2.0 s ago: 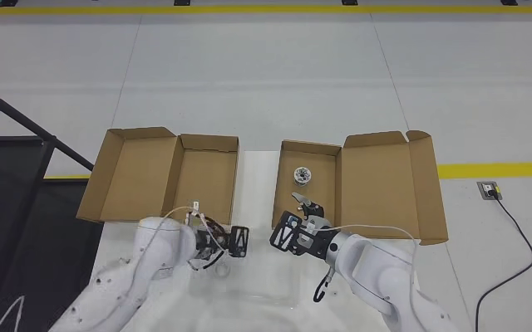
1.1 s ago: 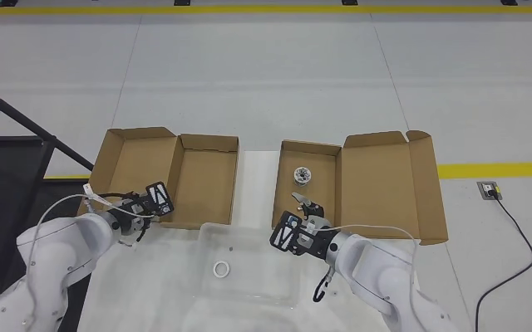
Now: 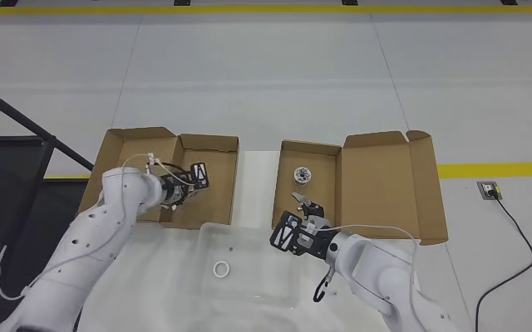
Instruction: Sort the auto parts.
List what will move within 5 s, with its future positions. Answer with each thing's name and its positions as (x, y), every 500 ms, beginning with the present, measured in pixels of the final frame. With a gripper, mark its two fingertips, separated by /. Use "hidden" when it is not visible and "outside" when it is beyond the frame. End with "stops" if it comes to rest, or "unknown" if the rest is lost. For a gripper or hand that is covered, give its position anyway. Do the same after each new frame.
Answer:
metal flange hub: (190, 191) (194, 191) (199, 191) (203, 192) (203, 192) (203, 192) hidden hidden (203, 192) stops
robot's left gripper: (193, 183)/(194, 192) (201, 180)/(203, 189) (203, 181)/(205, 189) (203, 183)/(207, 195) (199, 155)/(208, 196) (215, 152)/(216, 198) (226, 173)/(217, 226) (234, 187)/(222, 240) (250, 238)/(217, 286) (243, 240)/(209, 285) (237, 254)/(205, 292)

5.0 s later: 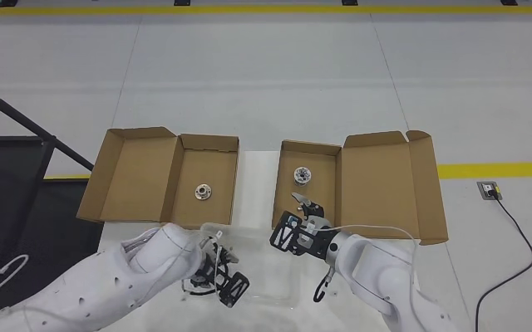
robot's left gripper: (237, 254)/(205, 292) (234, 255)/(205, 290) (233, 257)/(210, 285) (234, 260)/(215, 283) (233, 262)/(220, 278) (234, 241)/(222, 258) (183, 213)/(175, 234) (170, 204)/(166, 226) (185, 198)/(183, 220) (197, 194)/(195, 214) (187, 194)/(187, 212)

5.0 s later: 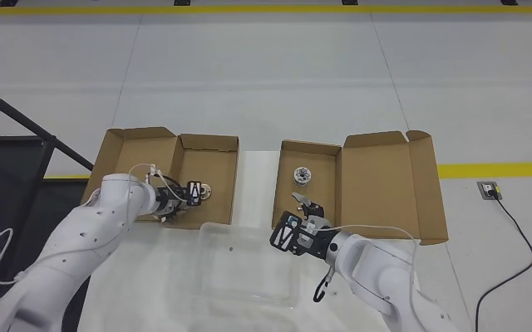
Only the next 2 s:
robot's left gripper: (187, 194)/(187, 212) (183, 188)/(183, 214) (177, 163)/(181, 207) (163, 142)/(180, 189) (128, 144)/(166, 191)

